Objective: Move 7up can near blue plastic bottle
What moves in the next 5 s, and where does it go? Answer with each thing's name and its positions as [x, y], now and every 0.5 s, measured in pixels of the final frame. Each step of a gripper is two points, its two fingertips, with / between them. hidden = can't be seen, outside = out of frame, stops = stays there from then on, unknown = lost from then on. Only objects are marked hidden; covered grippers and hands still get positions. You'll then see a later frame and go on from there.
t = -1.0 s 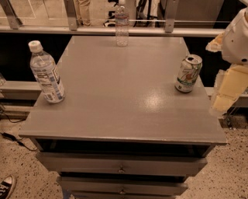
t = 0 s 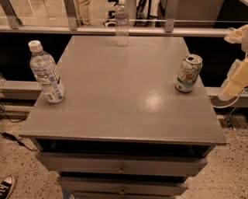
7up can: [189, 73] [189, 73] [189, 73] [189, 73] [186, 68] [178, 61] [159, 58] [141, 56] [109, 57] [91, 69] [83, 75]
robot gripper: [222, 97]/[226, 38] [214, 88]/[225, 40] [197, 84]/[209, 47] [183, 82]/[194, 57] [176, 70]/[186, 53] [166, 60]/[177, 45] [148, 57]/[158, 43] [130, 54]/[140, 40] [98, 54]/[107, 42] [80, 67]/[88, 54] [71, 74]/[79, 59]

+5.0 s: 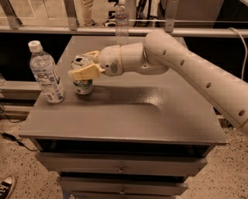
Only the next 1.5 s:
7up can: [83, 75] [79, 76] [81, 78] [83, 80]
robot gripper: [71, 74]/[79, 59] [67, 75]/[76, 60] [71, 81]/[82, 56] [76, 87]/[89, 52]

